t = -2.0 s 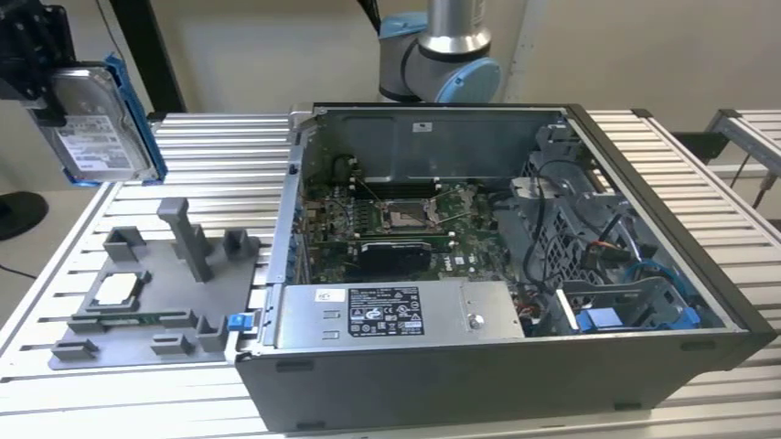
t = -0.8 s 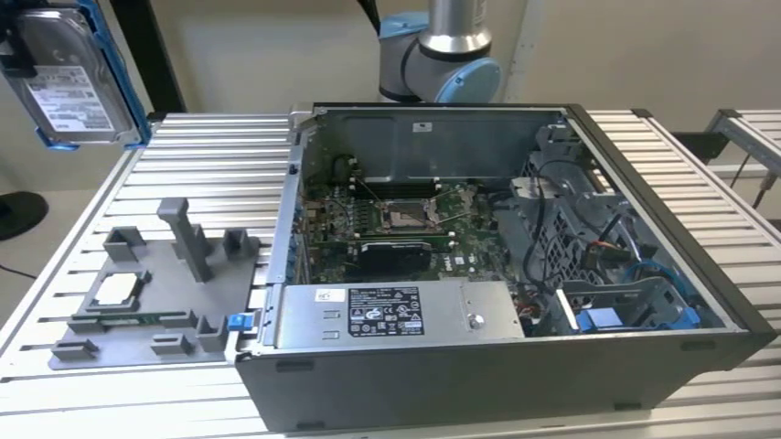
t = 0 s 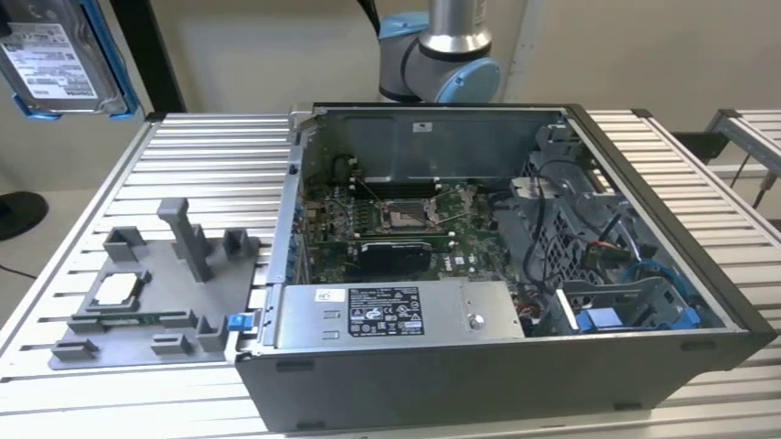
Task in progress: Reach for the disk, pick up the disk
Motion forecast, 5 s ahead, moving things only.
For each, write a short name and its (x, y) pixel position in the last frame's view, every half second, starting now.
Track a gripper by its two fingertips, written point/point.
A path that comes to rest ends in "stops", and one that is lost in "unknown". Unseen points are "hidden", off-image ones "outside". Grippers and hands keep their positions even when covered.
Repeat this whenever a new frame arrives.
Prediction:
hard disk in blue caddy: (56, 45) (67, 45) (78, 44) (89, 44) (111, 44) (132, 44) (154, 44) (173, 44) (192, 43) (211, 43) (231, 43)
gripper: (14, 30)/(14, 30) (12, 28)/(12, 28) (27, 28)/(27, 28) (51, 28)/(51, 28) (76, 28)/(76, 28) (100, 28)/(100, 28) (125, 28)/(125, 28) (148, 28)/(148, 28) (169, 29)/(169, 29) (190, 29)/(190, 29) (209, 29)/(209, 29)

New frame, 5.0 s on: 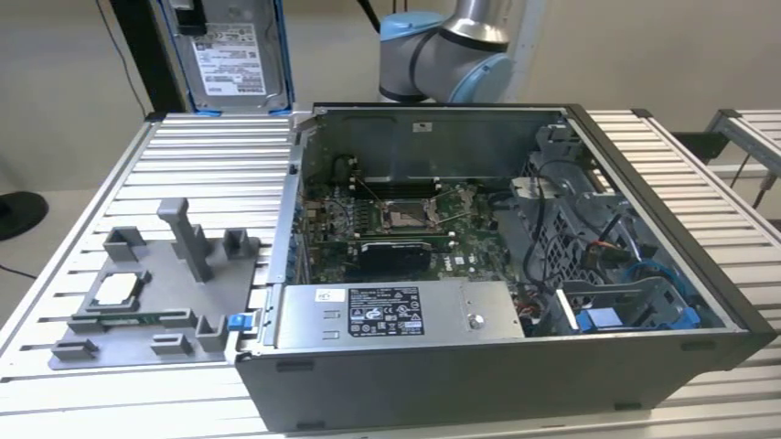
hard disk in blue caddy: (231, 43) (247, 43) (263, 43) (278, 42) (294, 42) (309, 42) (325, 41) (338, 41) (352, 41) (366, 41) (380, 41)
gripper: (209, 29)/(209, 29) (227, 29)/(227, 29) (244, 29)/(244, 29) (261, 29)/(261, 29) (278, 29)/(278, 29) (294, 30)/(294, 30) (310, 30)/(310, 30) (326, 30)/(326, 30) (340, 30)/(340, 30) (353, 30)/(353, 30) (367, 30)/(367, 30)

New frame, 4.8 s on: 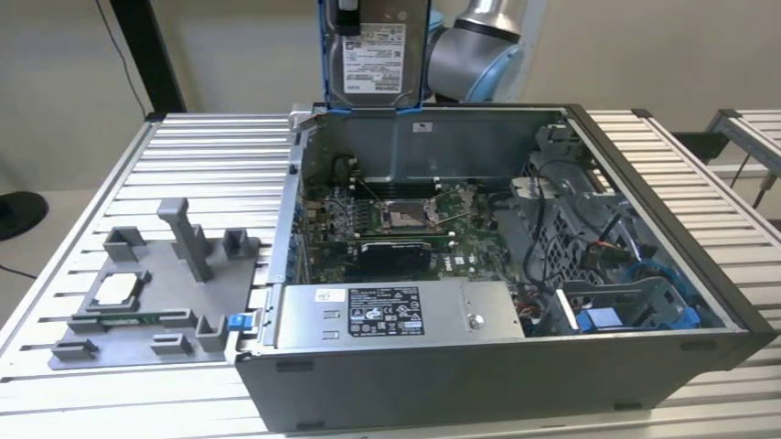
hard disk in blue caddy: (375, 41) (388, 41) (400, 40) (413, 40) (426, 40) (445, 40) (466, 40) (489, 40) (506, 40) (527, 40) (548, 40)
gripper: (361, 30)/(361, 30) (374, 30)/(374, 30) (386, 30)/(386, 30) (398, 31)/(398, 31) (412, 31)/(412, 31) (432, 31)/(432, 31) (454, 31)/(454, 31) (475, 31)/(475, 31) (496, 31)/(496, 31) (516, 32)/(516, 32) (536, 32)/(536, 32)

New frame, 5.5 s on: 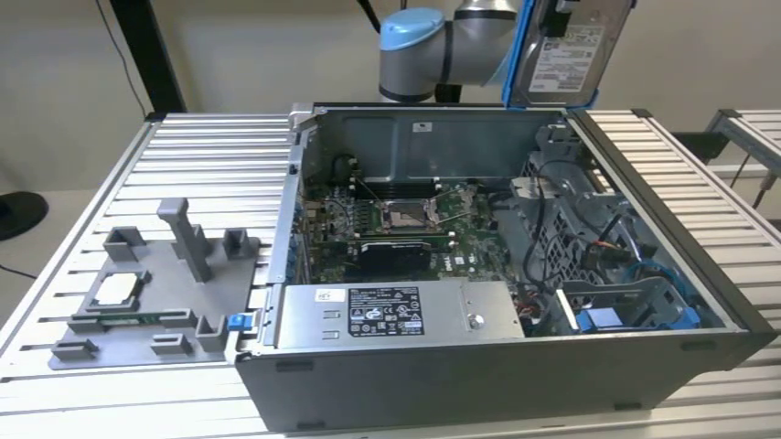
hard disk in blue caddy: (567, 40) (577, 40) (577, 40) (580, 42) (584, 46) (593, 52) (605, 60) (616, 68) (628, 75) (643, 87) (658, 99)
gripper: (557, 32)/(557, 32) (565, 32)/(565, 32) (565, 32)/(565, 32) (566, 33)/(566, 33) (571, 38)/(571, 38) (579, 45)/(579, 45) (588, 54)/(588, 54) (598, 63)/(598, 63) (610, 73)/(610, 73) (623, 84)/(623, 84) (638, 97)/(638, 97)

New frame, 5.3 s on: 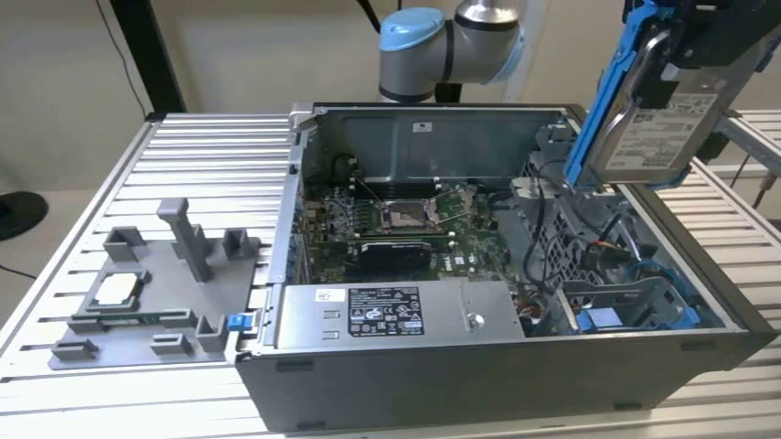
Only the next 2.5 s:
hard disk in blue caddy: (668, 106) (682, 123) (697, 139) (711, 156) (712, 159) (713, 163)
gripper: (646, 106)/(646, 106) (661, 122)/(661, 122) (678, 140)/(678, 140) (694, 158)/(694, 158) (695, 164)/(695, 164) (694, 164)/(694, 164)

